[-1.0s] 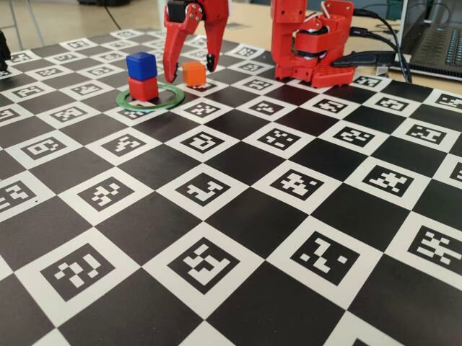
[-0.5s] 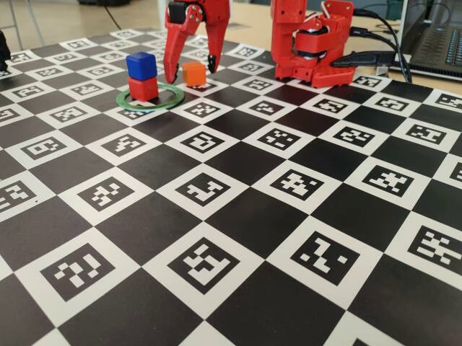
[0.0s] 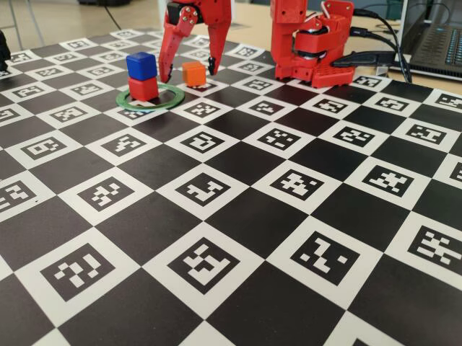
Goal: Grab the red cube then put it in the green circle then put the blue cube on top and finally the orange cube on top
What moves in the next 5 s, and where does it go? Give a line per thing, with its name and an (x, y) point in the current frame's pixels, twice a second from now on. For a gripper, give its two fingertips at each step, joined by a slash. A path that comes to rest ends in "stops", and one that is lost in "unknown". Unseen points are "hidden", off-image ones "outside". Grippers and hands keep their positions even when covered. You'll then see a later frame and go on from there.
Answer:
orange cube: (194, 74) (194, 74) (194, 74) (197, 74) (200, 74) (183, 44) (166, 13) (153, 8) (143, 20) (136, 28) (134, 28)
red robot gripper: (165, 82)/(213, 75) (161, 81)/(213, 76) (160, 80)/(212, 77) (171, 81)/(212, 77) (186, 81)/(212, 77) (167, 50)/(194, 46) (149, 18)/(177, 14) (136, 15)/(164, 9) (126, 29)/(153, 21) (119, 38)/(146, 29) (116, 39)/(143, 30)

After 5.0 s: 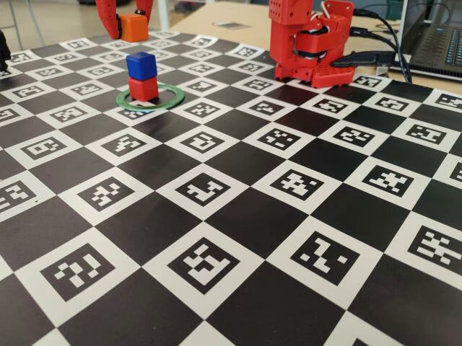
orange cube: (134, 28) (139, 38) (141, 42) stops
red robot gripper: (116, 39)/(143, 30) (122, 49)/(148, 40) (124, 53)/(150, 44) (116, 57)/(152, 46) (109, 41)/(157, 33) (130, 39)/(171, 35) (167, 55)/(190, 52) (205, 71)/(209, 69) (231, 91)/(228, 90) (243, 96)/(240, 94) (247, 96)/(242, 95)

